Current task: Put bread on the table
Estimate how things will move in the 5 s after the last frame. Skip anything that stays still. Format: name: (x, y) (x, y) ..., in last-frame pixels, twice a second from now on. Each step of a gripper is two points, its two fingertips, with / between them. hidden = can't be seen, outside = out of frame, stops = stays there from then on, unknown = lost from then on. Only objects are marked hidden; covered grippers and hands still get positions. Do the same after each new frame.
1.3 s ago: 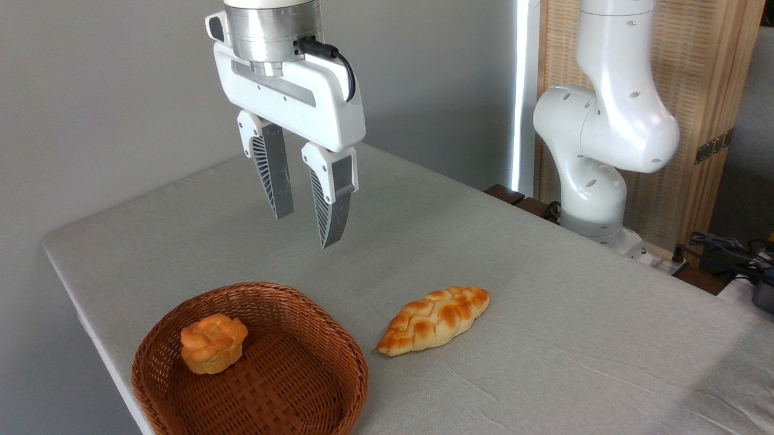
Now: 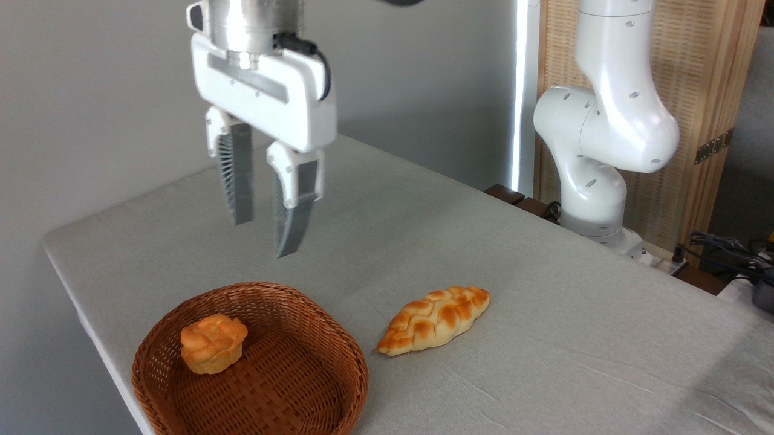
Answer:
round orange-topped bread bun: (214, 343) (214, 343) (212, 344) (210, 346) (210, 348) (205, 352) (264, 303) (341, 257) (372, 271) (386, 282) (386, 282)
white robot gripper with gray fingers: (243, 222)/(285, 255) (208, 276)/(238, 312) (210, 312)/(236, 348) (212, 326)/(233, 357) (213, 332)/(226, 355) (208, 336)/(219, 353) (264, 286)/(277, 300) (339, 243)/(354, 254) (358, 250)/(373, 265) (335, 234)/(355, 257) (282, 200)/(317, 229)

